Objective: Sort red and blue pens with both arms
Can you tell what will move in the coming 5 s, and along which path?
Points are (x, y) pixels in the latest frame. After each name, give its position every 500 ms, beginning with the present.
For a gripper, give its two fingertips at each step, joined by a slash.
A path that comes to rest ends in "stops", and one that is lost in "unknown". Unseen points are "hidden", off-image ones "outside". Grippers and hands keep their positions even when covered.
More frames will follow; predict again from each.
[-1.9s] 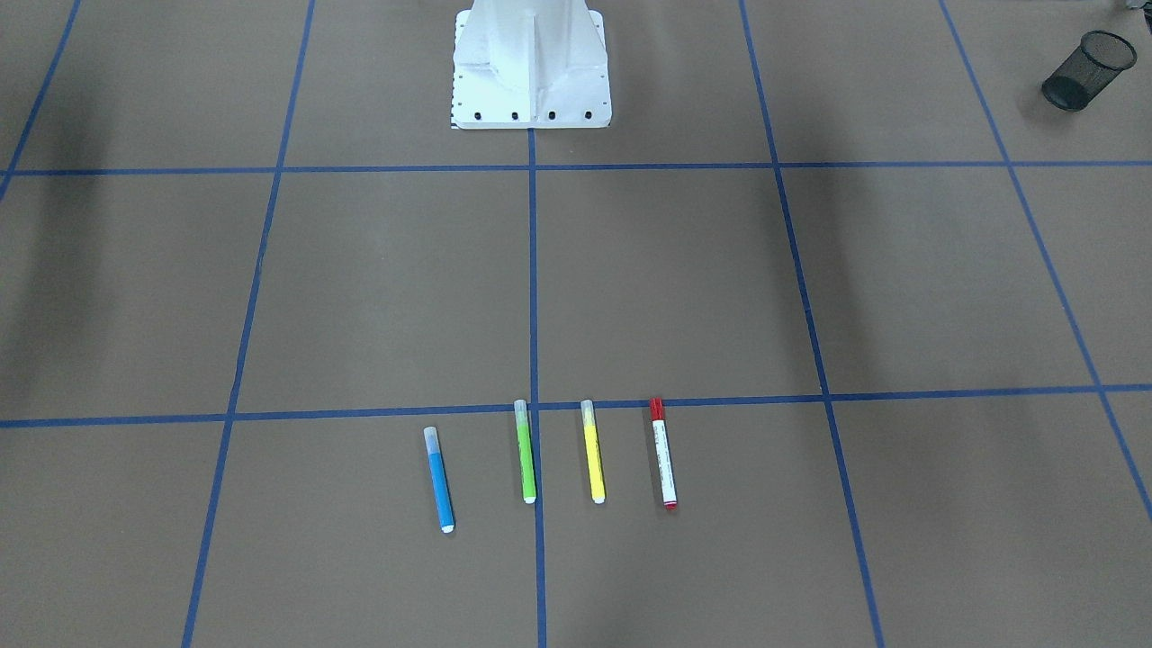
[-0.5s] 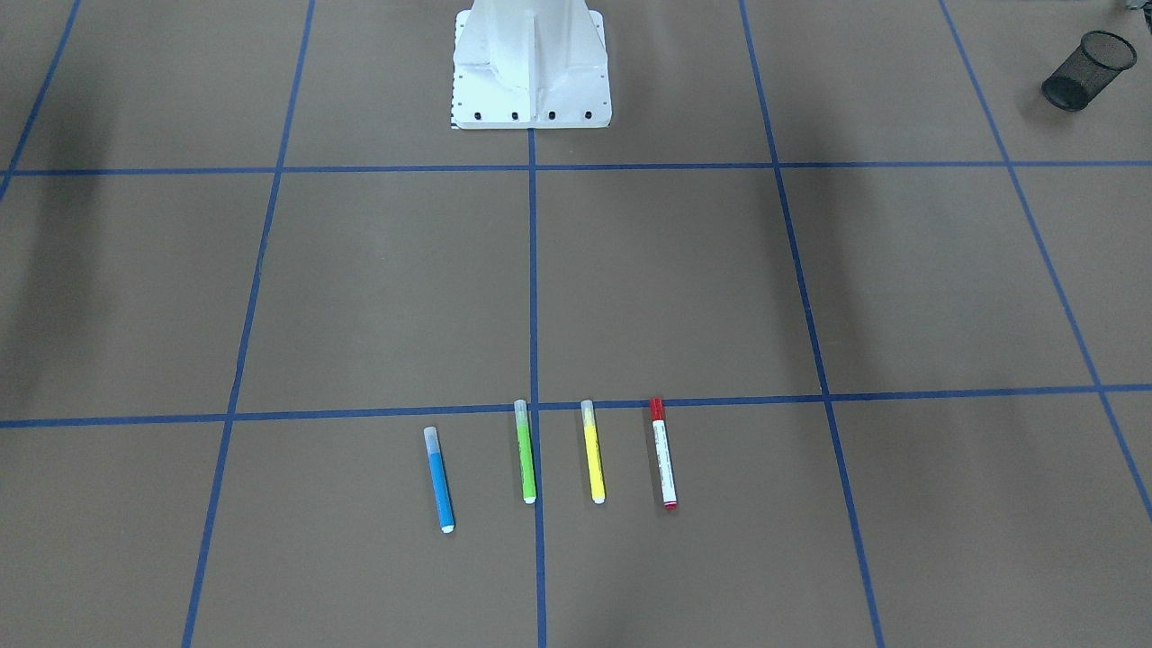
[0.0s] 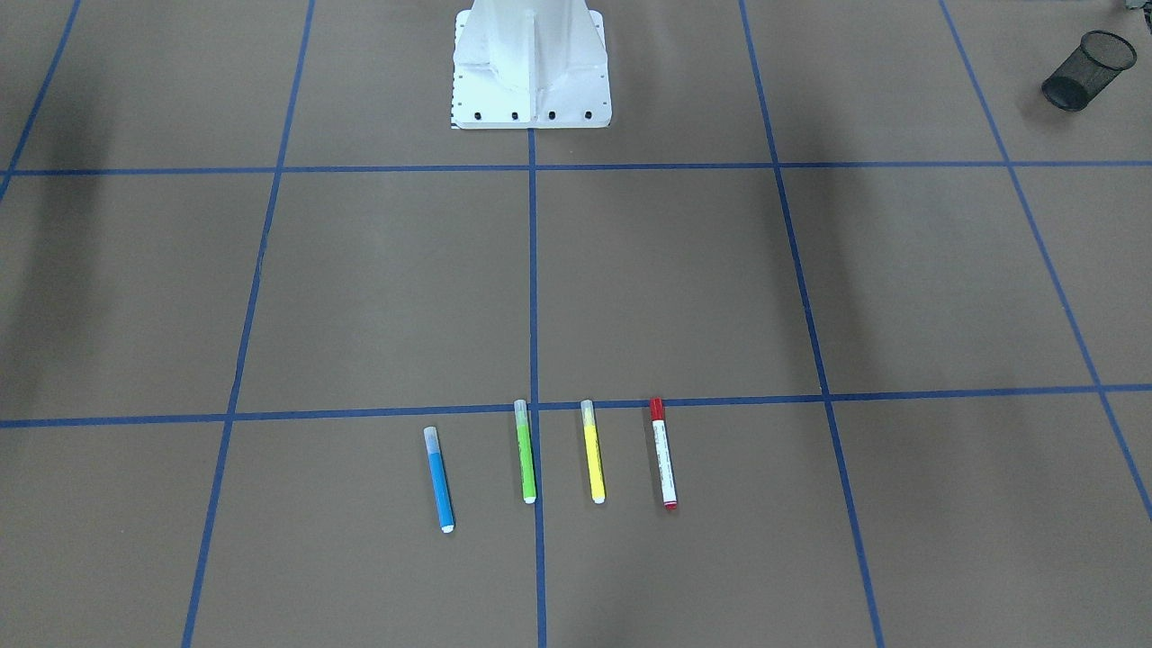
robot's left gripper: outside outside outside outside/(1123, 221) (1122, 264)/(1053, 251) (1070, 283)/(1002, 266) (1054, 284)/(987, 266) stops
robot's right gripper: outside outside outside (109, 284)/(27, 298) (309, 324)/(239, 336) (397, 386)/(331, 397) (448, 447)/(387, 455) (471, 470)/(418, 478) (454, 464)/(407, 471) (451, 461)/(412, 467) (452, 458)/(416, 463)

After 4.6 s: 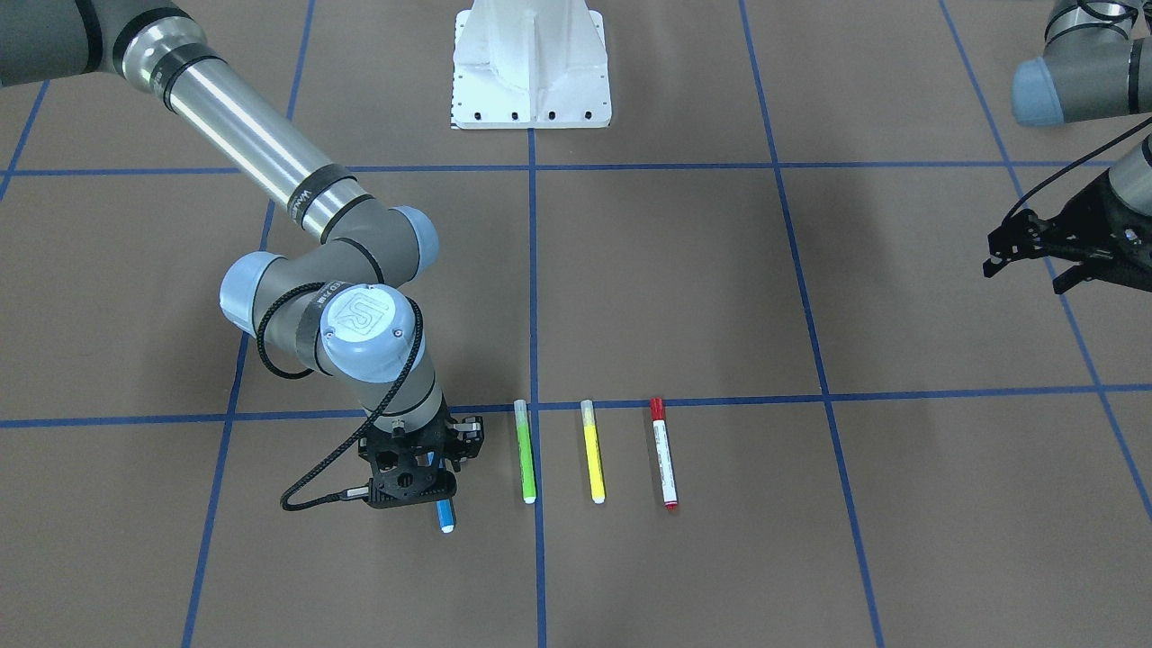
blue pen: (439, 479) (434, 484) (428, 489) (419, 491) (294, 444) (189, 403) hidden hidden hidden hidden hidden
robot's right gripper: (452, 460)/(413, 466) (451, 458)/(416, 463) (438, 460)/(425, 462) (423, 471)/(410, 473) (327, 451)/(313, 452) (180, 374)/(165, 375) (85, 332)/(70, 332) outside outside outside outside

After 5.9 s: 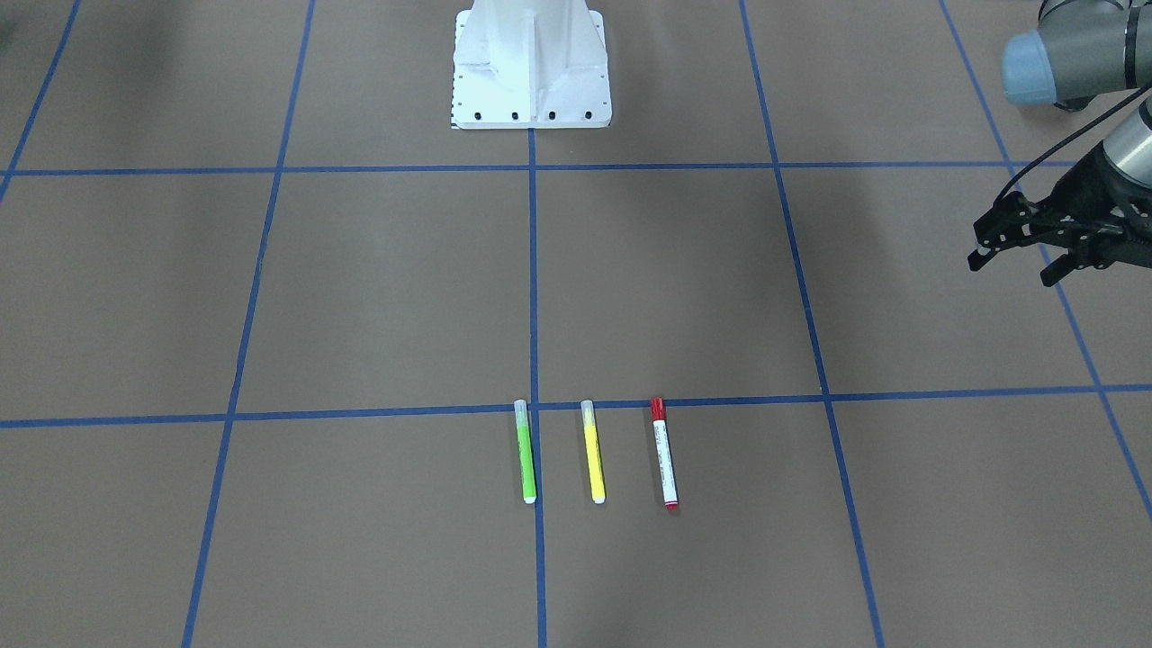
robot's left gripper: (1042, 281)/(974, 266) (1041, 281)/(973, 266) (1041, 280)/(973, 265) (1040, 279)/(973, 265) (1039, 276)/(971, 261) (1039, 276)/(971, 261) (1038, 275)/(970, 261) (1036, 275)/(968, 261) (989, 289)/(922, 276) (890, 336)/(821, 327) (798, 385)/(731, 384)

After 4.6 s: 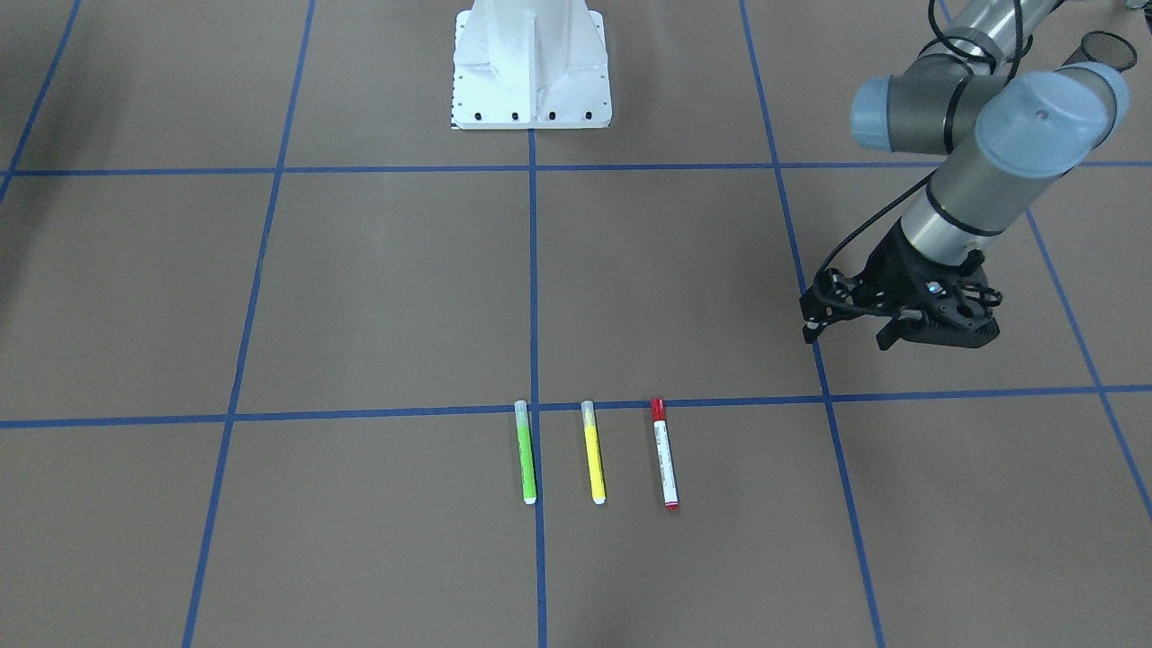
red and white pen: (664, 455) (664, 455) (664, 455) (664, 455) (664, 455) (664, 455) (666, 454) (695, 430) (724, 406) (771, 375) (924, 301)
robot's left gripper: (873, 345)/(805, 338) (785, 391)/(718, 392) (719, 421)/(656, 424) (693, 432)/(642, 434) (698, 443)/(650, 442) (687, 442)/(646, 440) (675, 443)/(653, 442) (669, 443)/(658, 443) (682, 429)/(671, 429) (799, 346)/(788, 346) (963, 272)/(952, 273)

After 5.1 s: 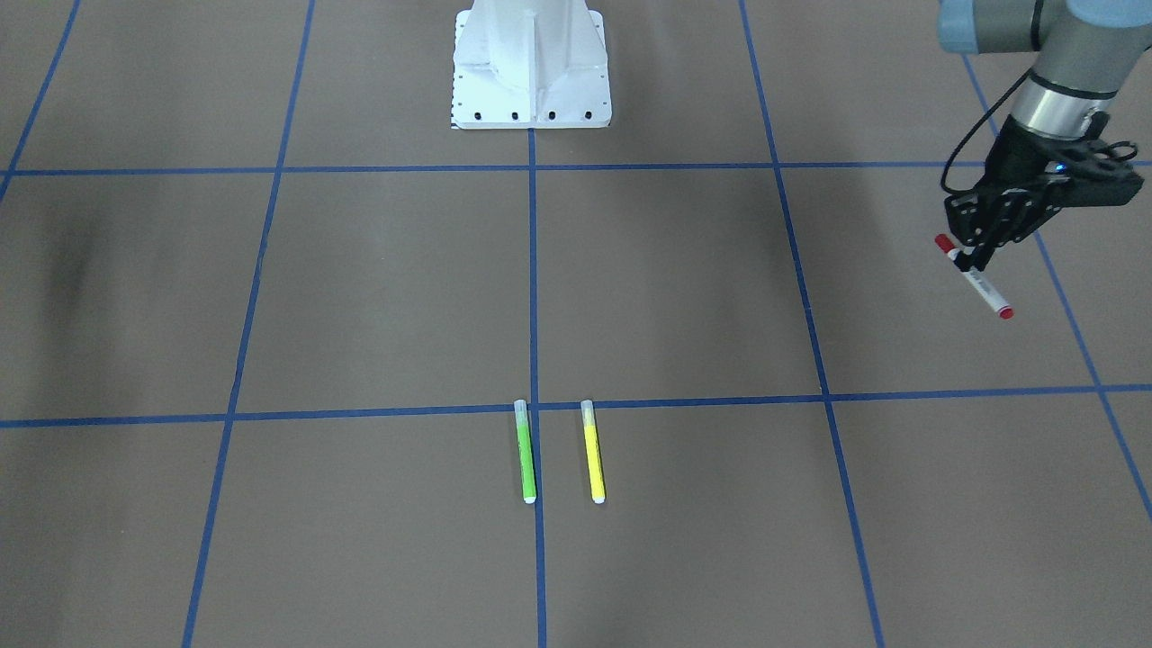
red and white pen: (974, 277) hidden hidden hidden hidden hidden (1150, 37) stops
robot's left gripper: (1003, 261)/(993, 261) outside/(1149, 200) outside outside outside outside outside outside outside outside outside

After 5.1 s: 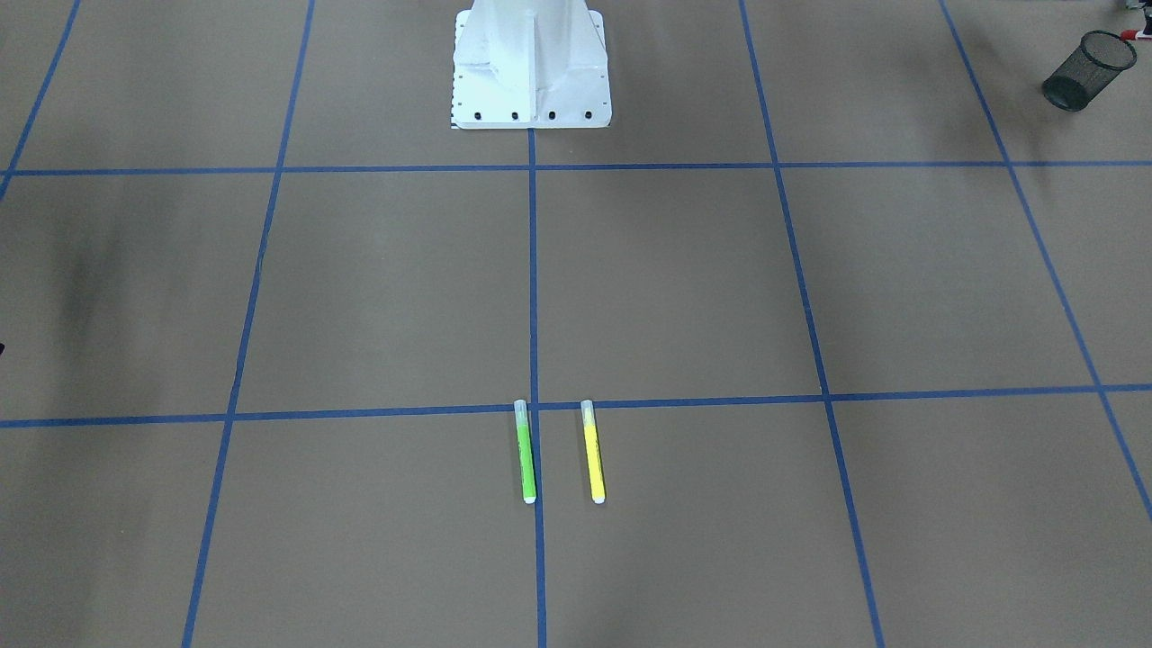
red and white pen: (1147, 36) (1132, 47) (1117, 57) (1105, 66) (1097, 69) stops
robot's left gripper: outside outside/(1138, 29) outside/(1127, 25) outside/(1113, 97) outside/(1149, 205) outside/(1113, 317) (1098, 362)/(1038, 354) (1098, 367)/(1034, 355) outside/(1108, 336) outside/(1120, 311) outside/(1118, 309)

